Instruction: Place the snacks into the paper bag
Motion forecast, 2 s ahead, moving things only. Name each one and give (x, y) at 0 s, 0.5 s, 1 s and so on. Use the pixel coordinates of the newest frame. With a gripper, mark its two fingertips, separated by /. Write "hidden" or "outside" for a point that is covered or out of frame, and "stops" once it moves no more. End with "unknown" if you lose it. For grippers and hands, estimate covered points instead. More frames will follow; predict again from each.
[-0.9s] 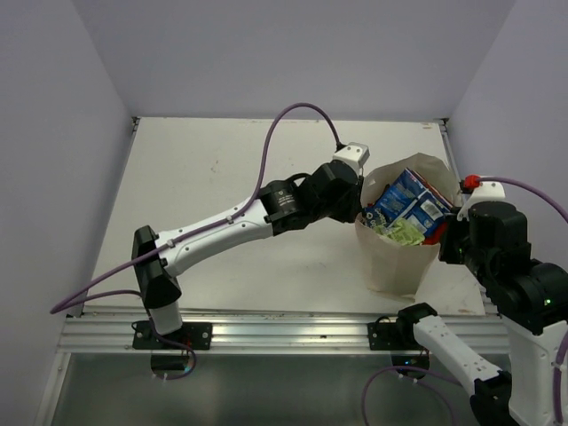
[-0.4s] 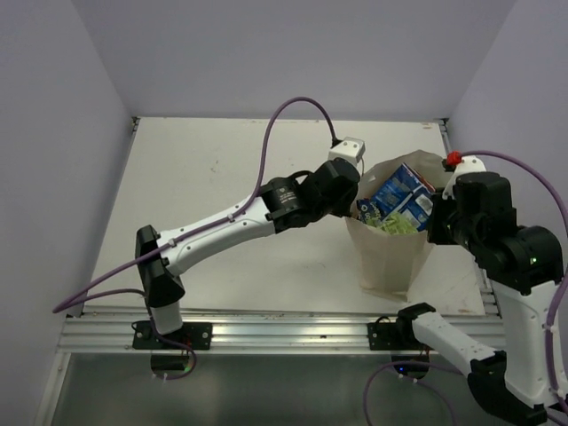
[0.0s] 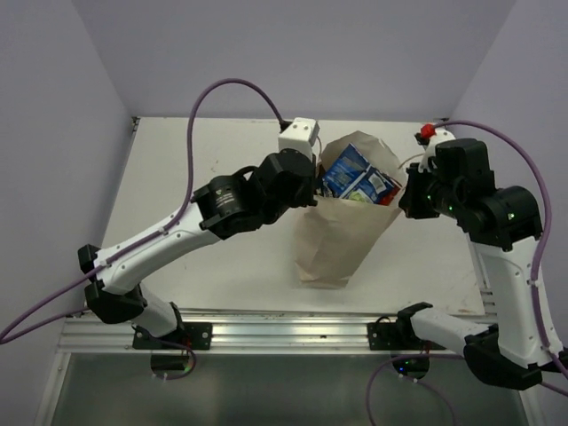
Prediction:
brown paper bag filled with snacks: (349, 208) (315, 214) stops
robot's left gripper: (315, 180)/(315, 180) (276, 200)/(276, 200) (266, 198)/(266, 198) (249, 170)/(290, 170) (132, 145)/(174, 132)
robot's right gripper: (403, 203)/(403, 203) (345, 206)/(346, 206) (334, 204)/(335, 204) (348, 188)/(380, 182) (415, 179)/(458, 187)

